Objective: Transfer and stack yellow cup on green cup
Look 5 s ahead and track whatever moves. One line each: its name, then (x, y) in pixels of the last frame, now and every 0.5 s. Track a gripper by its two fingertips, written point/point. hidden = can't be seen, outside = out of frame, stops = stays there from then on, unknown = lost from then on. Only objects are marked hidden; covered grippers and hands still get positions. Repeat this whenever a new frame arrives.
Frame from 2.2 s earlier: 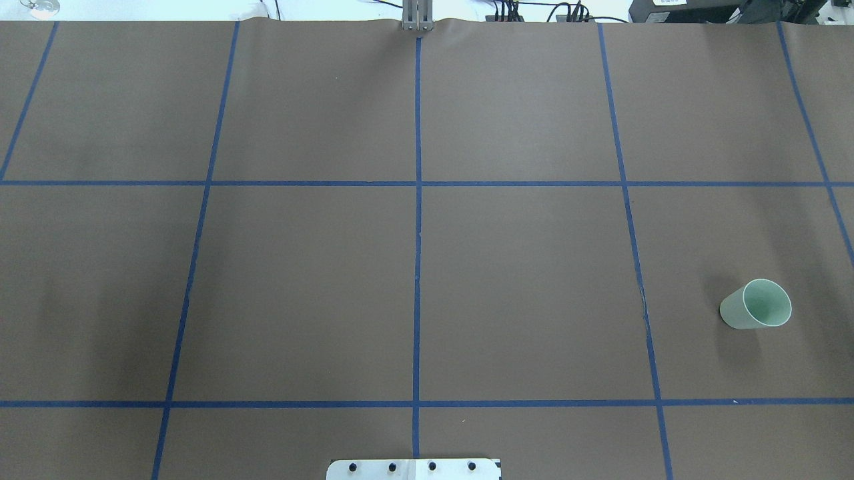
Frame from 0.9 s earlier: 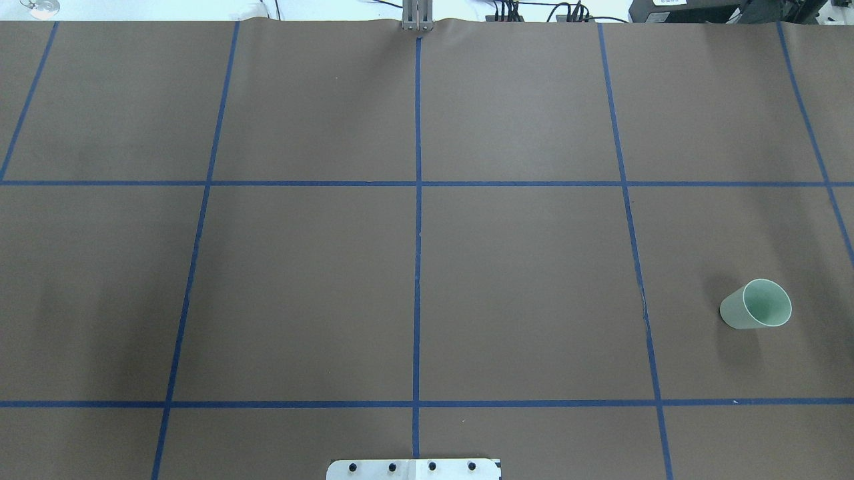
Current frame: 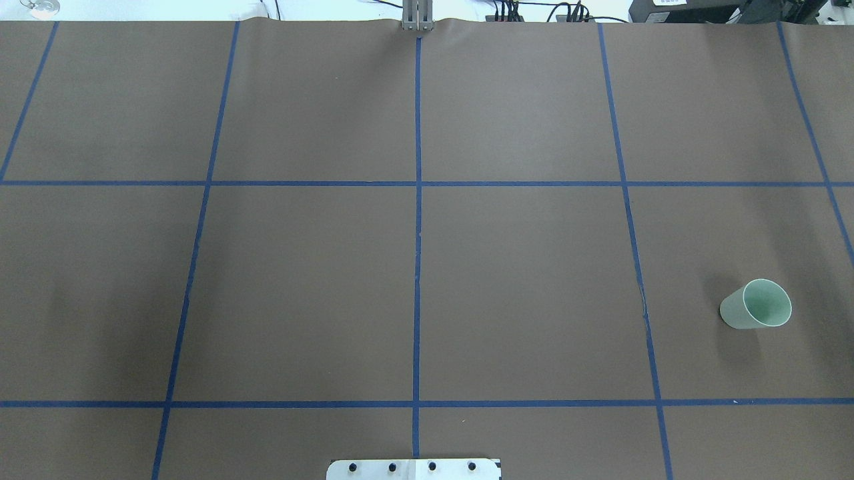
robot's right gripper: outside outside outside (845, 183)/outside (833, 189)/outside (819, 194)/outside (814, 195)/outside (813, 198)/outside (814, 201)/outside (816, 206)/outside (816, 207)/outside

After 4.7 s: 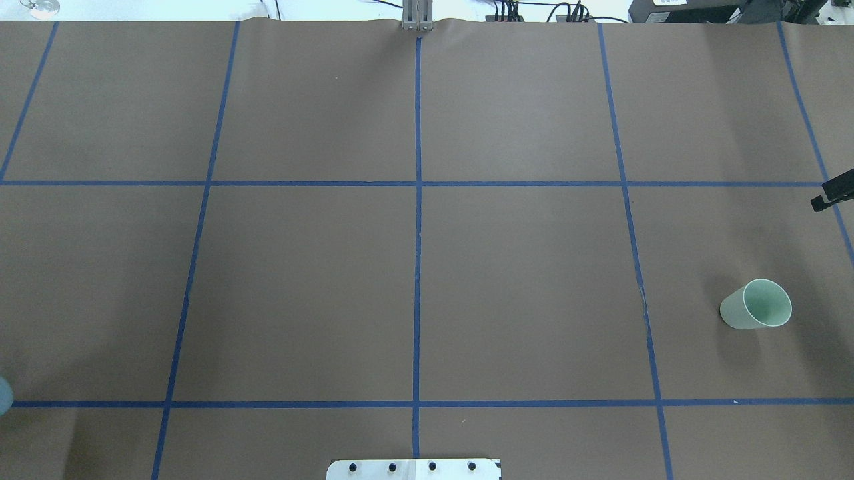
robot's right gripper: (816, 207)/outside (817, 209)/outside (817, 209)/outside (816, 209)/outside (816, 208)/outside (815, 208)/outside (815, 207)/outside (814, 206)/outside (812, 204)/outside (808, 197)/(851, 196) (802, 190)/(845, 189)

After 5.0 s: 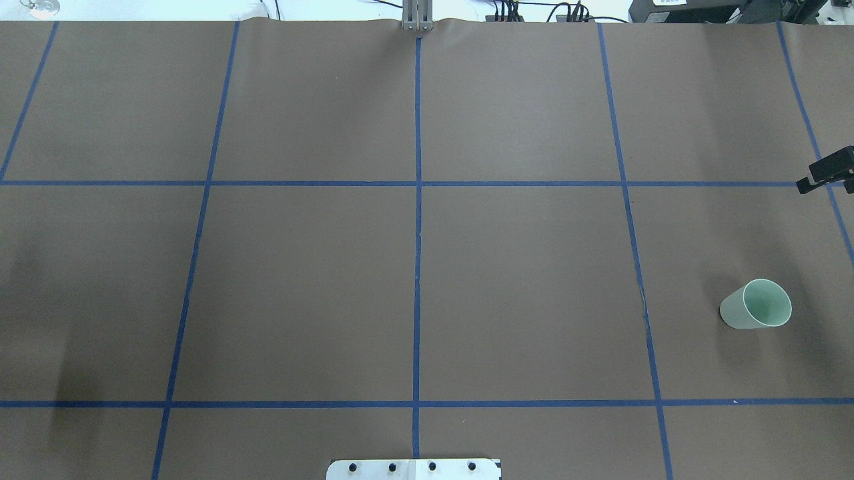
yellow cup: hidden hidden hidden (153, 108) (286, 117) (364, 143) (414, 175) (443, 213) (446, 218) (449, 223) (454, 228)
robot's left gripper: outside outside (21, 158)/(56, 136) (158, 123)/(193, 110) (279, 127)/(316, 123) (355, 151)/(389, 157) (408, 177)/(438, 196) (433, 208)/(456, 236) (435, 212)/(458, 241) (440, 217)/(463, 246) (445, 222)/(468, 252)
robot's right gripper: (801, 189)/(845, 189) (791, 180)/(835, 180) (775, 159)/(818, 159) (759, 141)/(802, 140) (716, 116)/(760, 118) (640, 100)/(686, 103) (549, 126)/(597, 129) (495, 158)/(544, 163) (475, 189)/(525, 192) (470, 210)/(519, 214) (470, 213)/(517, 218)

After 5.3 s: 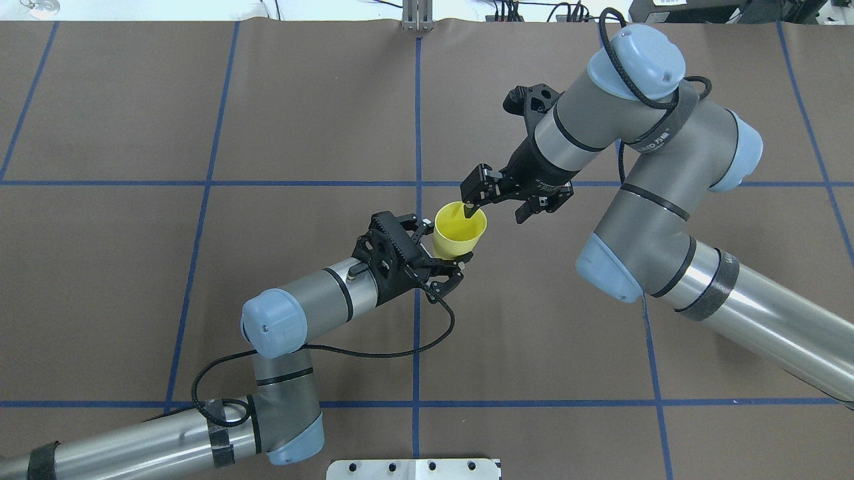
yellow cup: (458, 231) (460, 233) (461, 234) (462, 235) (461, 237) (467, 236) (533, 219) (598, 202) (690, 220) (789, 254) (813, 266)
robot's left gripper: (448, 224)/(471, 254) (450, 225)/(474, 256) (452, 228)/(475, 258) (452, 228)/(476, 259) (453, 230)/(477, 260) (449, 226)/(484, 268) (449, 225)/(484, 268) (448, 218)/(484, 261) (391, 163)/(431, 196) (344, 133)/(385, 158) (334, 123)/(375, 147)
robot's right gripper: (469, 214)/(516, 219) (466, 220)/(509, 225) (471, 224)/(498, 227) (472, 225)/(493, 228) (474, 228)/(486, 229) (479, 229)/(481, 230) (505, 208)/(507, 208) (601, 186)/(603, 187) (729, 216)/(731, 217) (821, 252)/(823, 252) (847, 266)/(850, 266)

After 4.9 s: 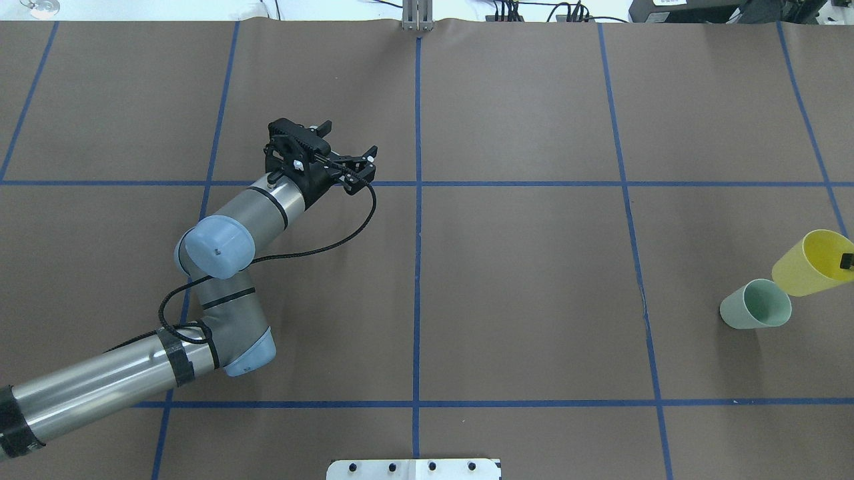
yellow cup: (814, 263) (809, 275) (800, 285) (793, 287) (791, 287) (781, 292) (768, 300) stops
robot's left gripper: (334, 124)/(376, 148) (333, 123)/(375, 146) (333, 125)/(375, 148) (332, 125)/(374, 148) (332, 125)/(374, 148) (332, 126)/(374, 148) (323, 118)/(365, 141) (255, 79)/(299, 99) (153, 50)/(203, 66) (66, 37)/(118, 47) outside
robot's right gripper: (846, 261)/(849, 262) (837, 278)/(840, 279) (828, 283)/(831, 284) (820, 284)/(823, 285) (819, 285)/(822, 285) (810, 283)/(824, 286) (793, 264)/(845, 275) (788, 203)/(841, 213) (803, 143)/outside (852, 133)/outside outside

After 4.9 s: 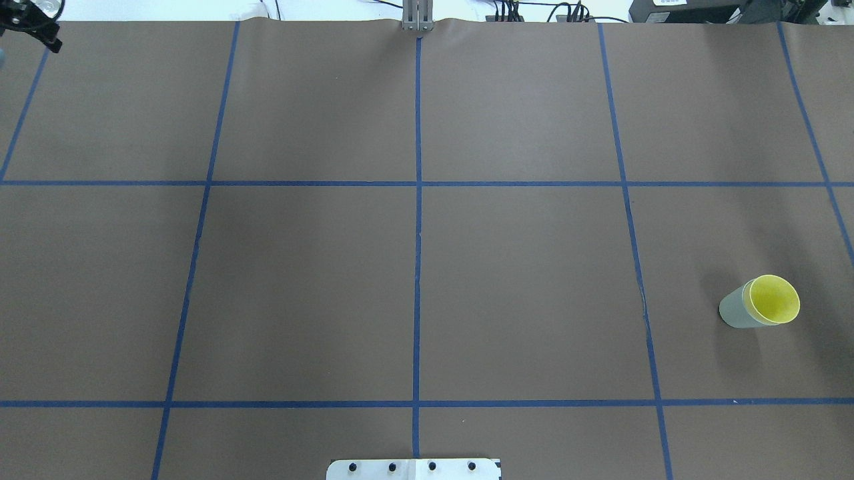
robot's left gripper: outside/(9, 59) outside outside outside outside outside stops

